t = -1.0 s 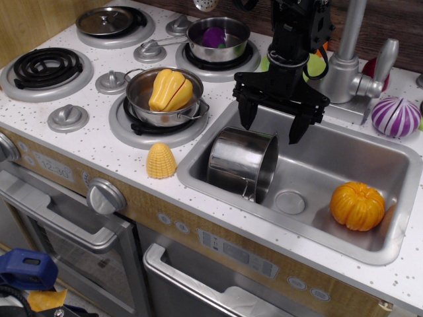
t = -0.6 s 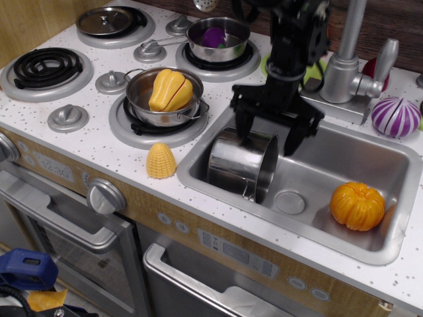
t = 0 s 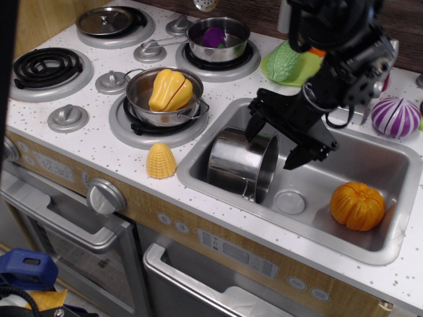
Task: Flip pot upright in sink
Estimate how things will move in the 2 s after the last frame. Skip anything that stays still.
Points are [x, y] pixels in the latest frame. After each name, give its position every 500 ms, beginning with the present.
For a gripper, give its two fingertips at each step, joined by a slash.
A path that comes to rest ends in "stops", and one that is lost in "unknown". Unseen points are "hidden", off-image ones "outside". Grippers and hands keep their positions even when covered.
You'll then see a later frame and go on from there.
tall steel pot: [242, 165] [242, 165] [242, 160] [254, 164] [276, 172]
black robot gripper: [249, 140]/[286, 168] [241, 142]/[275, 171] [227, 127]/[258, 151] [221, 140]/[235, 148] [237, 157]/[246, 160]

